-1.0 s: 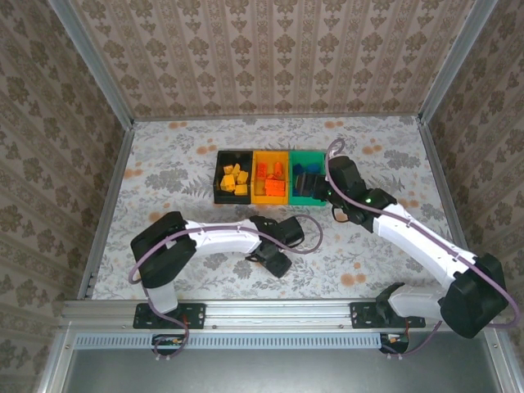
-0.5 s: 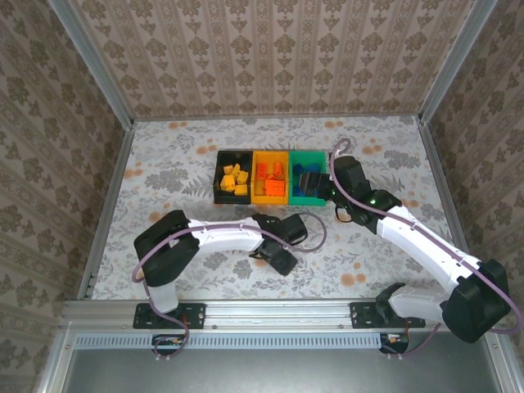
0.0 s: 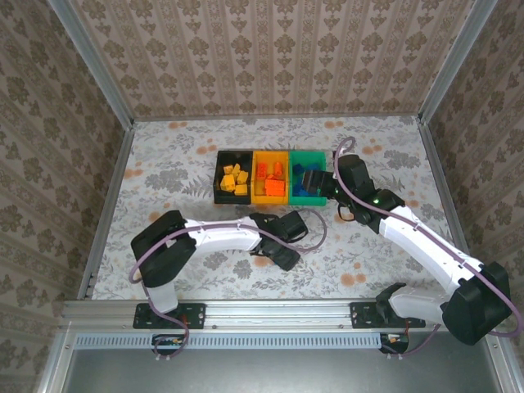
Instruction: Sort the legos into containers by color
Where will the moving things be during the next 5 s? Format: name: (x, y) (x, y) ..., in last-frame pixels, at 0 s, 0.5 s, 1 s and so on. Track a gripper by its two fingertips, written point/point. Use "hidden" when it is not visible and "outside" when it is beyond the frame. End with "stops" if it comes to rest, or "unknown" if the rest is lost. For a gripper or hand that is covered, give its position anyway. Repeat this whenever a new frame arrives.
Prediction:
blue lego brick: hidden hidden (277, 257) (277, 257) (277, 257) hidden hidden hidden (305, 174) stops
robot's left gripper: (274, 247)/(289, 261) (273, 253)/(284, 262) (276, 237)/(286, 244) (272, 224)/(290, 235) (269, 248)/(287, 260) (271, 253)/(279, 258) (277, 207)/(286, 211) (294, 162)/(310, 167) (265, 147)/(294, 155) (140, 169)/(172, 164) (151, 193)/(180, 191)
robot's right gripper: (309, 176)/(335, 180) (311, 175)/(336, 179) (318, 173)/(344, 179) (324, 180)/(349, 186) (323, 181)/(349, 187) (326, 180)/(351, 186) (328, 180)/(353, 187) (329, 180)/(354, 187) (334, 177)/(362, 187) (340, 180)/(368, 192) (347, 173)/(376, 183)

